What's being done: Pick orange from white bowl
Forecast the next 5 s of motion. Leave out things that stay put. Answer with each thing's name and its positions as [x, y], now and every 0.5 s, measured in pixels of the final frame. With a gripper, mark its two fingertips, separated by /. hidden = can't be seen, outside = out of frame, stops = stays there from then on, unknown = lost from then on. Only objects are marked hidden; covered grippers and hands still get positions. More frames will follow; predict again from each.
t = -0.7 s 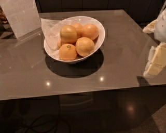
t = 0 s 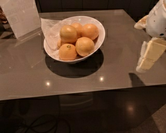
robot gripper: [140, 70]/[135, 26] [119, 60]/[112, 22] [106, 54]/[98, 19] [105, 50]/[96, 14] [104, 43]/[93, 8] [102, 38]/[90, 4] [99, 37]/[88, 5] [96, 37]/[86, 6] [94, 34]/[86, 12] [92, 32]/[86, 17] [94, 36]/[87, 16]

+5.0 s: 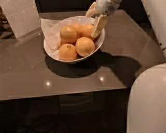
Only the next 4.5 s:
orange: [90, 32] [90, 32] [90, 32] [90, 32] [90, 32] [89, 32] [89, 29] [91, 26] [94, 20] [97, 16]
robot gripper: [94, 36]/[87, 16] [94, 38]/[87, 17] [94, 39]/[88, 19] [94, 41]/[88, 21] [93, 43]/[88, 24] [92, 44]/[88, 26] [91, 41]/[88, 23] [90, 38]/[89, 18] [91, 34]/[94, 11] [92, 32]/[98, 6]

